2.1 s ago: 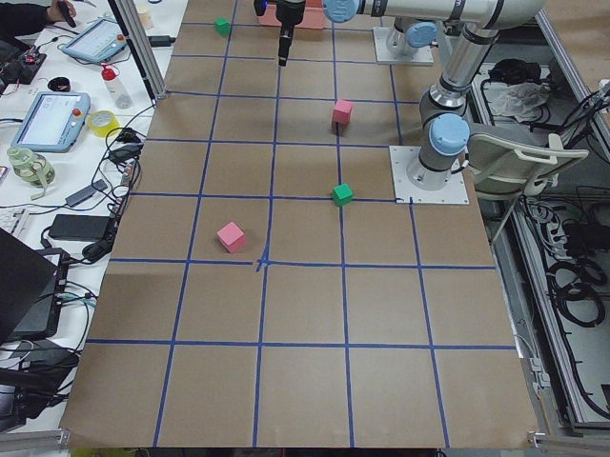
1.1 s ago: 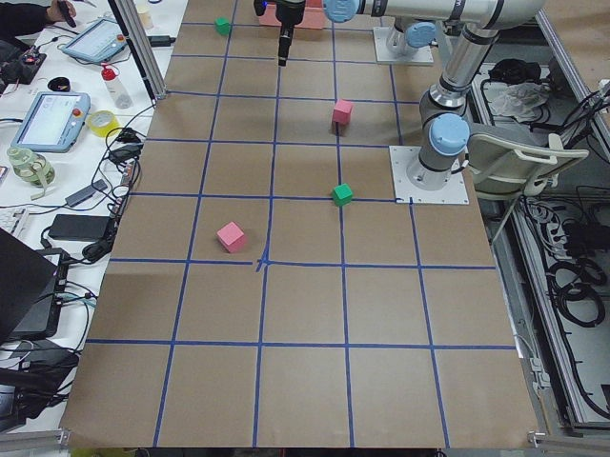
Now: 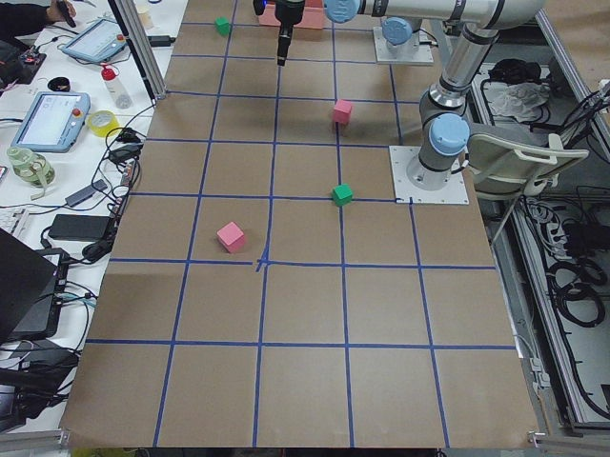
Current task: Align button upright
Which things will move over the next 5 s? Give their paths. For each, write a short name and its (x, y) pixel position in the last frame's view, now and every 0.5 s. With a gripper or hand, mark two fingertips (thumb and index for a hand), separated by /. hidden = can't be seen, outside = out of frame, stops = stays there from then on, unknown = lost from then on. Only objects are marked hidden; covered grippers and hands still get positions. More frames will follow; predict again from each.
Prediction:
robot's right gripper: outside outside (294, 0)/outside (296, 2)/outside (292, 7)/outside (292, 9)/outside (293, 10)/outside (296, 11)/(296, 0) (296, 12)/(296, 2) stops

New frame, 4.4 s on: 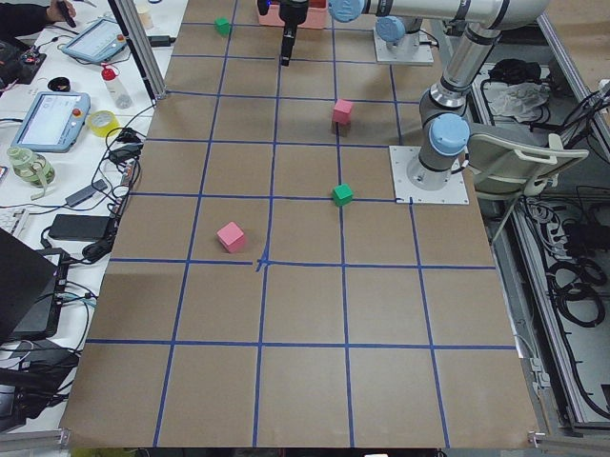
yellow-capped push button: hidden hidden hidden hidden hidden hidden hidden hidden hidden (284, 43) (287, 67)
robot's right gripper: (297, 13)/(297, 4) (299, 15)/(299, 5) (298, 14)/(299, 5) (300, 14)/(300, 5) (301, 14)/(301, 7) (302, 10)/(302, 5) outside outside (283, 6)/(281, 1) (292, 51)/(290, 45) (293, 71)/(291, 66)

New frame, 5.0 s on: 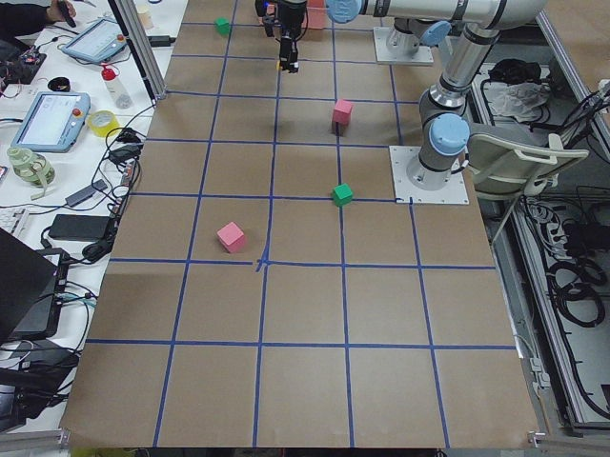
yellow-capped push button: (287, 67) (292, 73) (297, 80) (302, 86) (302, 88) (302, 89) (299, 89) (292, 89) (285, 89) (287, 91) (288, 94)
robot's left gripper: (283, 68)/(286, 49) (280, 68)/(283, 50) (275, 67)/(277, 48) (275, 73)/(277, 54) (275, 75)/(277, 56) stops
robot's right gripper: (293, 71)/(291, 66) (295, 79)/(295, 73) (296, 83)/(302, 79) (299, 87)/(308, 85) (302, 90)/(311, 89) (302, 90)/(311, 90) (296, 87)/(305, 89) (290, 85)/(297, 89) (284, 87)/(289, 92) (284, 91)/(288, 97) (286, 93)/(289, 99)

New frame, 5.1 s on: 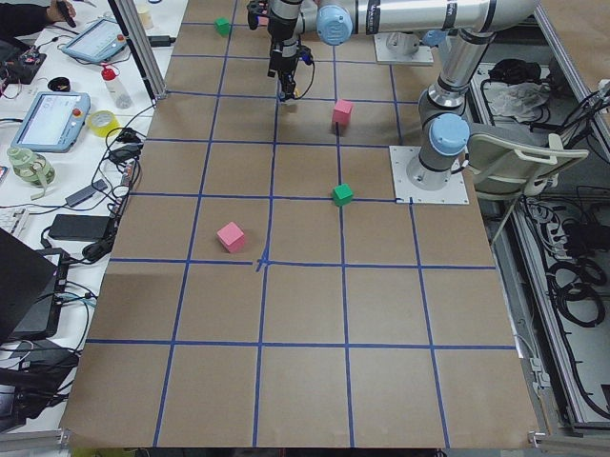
robot's left gripper: (271, 77)/(272, 58) (271, 77)/(272, 58) (270, 76)/(271, 57) (270, 76)/(271, 57) (269, 80)/(268, 60) (274, 85)/(270, 67) (286, 88)/(280, 71) (291, 92)/(286, 76) (293, 100)/(288, 84) (299, 106)/(293, 90) (300, 110)/(295, 97)
robot's right gripper: (286, 93)/(289, 99) (290, 94)/(293, 99) (297, 95)/(301, 101) (295, 83)/(303, 94) (287, 55)/(298, 65) (286, 37)/(302, 44) (291, 29)/(310, 34) (289, 25)/(310, 24) (285, 21)/(305, 15) (280, 20)/(298, 12) (281, 16)/(299, 7)

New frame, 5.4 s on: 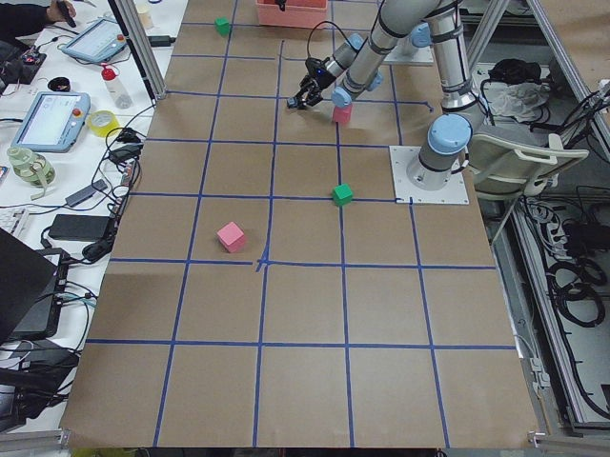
yellow-capped push button: (297, 102) (297, 100) (296, 99) (281, 91) (277, 86) (278, 81) (279, 78) hidden hidden hidden hidden
hand on the left: (69, 19)/(75, 13) (69, 19)/(75, 13) (69, 19)/(75, 13) (69, 19)/(75, 13) (54, 15)/(61, 12) (33, 10)/(40, 9) (16, 6)/(23, 7) outside outside outside outside
robot's left gripper: (300, 109)/(296, 99) (300, 107)/(297, 99) (298, 103)/(296, 97) (285, 93)/(283, 86) (280, 91)/(277, 85) (285, 78)/(279, 73) (286, 75)/(279, 72) (285, 82)/(277, 80) (285, 88)/(277, 85) (285, 88)/(278, 85) (280, 86)/(273, 84)
robot's right gripper: (284, 11)/outside (285, 5)/outside outside outside outside outside outside outside outside outside outside

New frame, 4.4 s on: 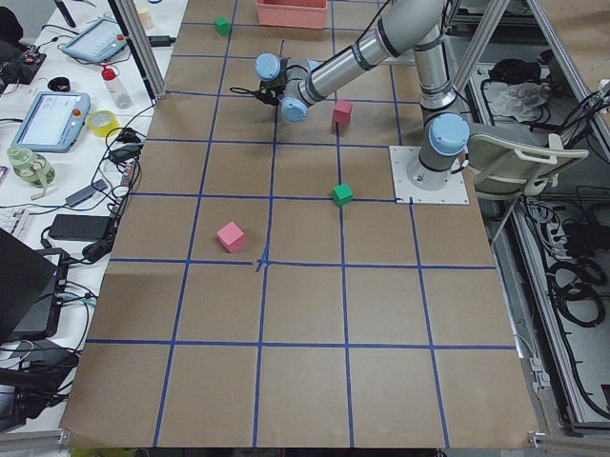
robot's left gripper: (285, 88)/(278, 85) (281, 86)/(274, 83) (280, 90)/(271, 87) (281, 86)/(263, 80) (277, 80)/(258, 66) (282, 77)/(274, 56) (279, 75)/(280, 55) (290, 64)/(297, 45) (288, 63)/(295, 44) (273, 57)/(281, 38) (270, 60)/(278, 41)

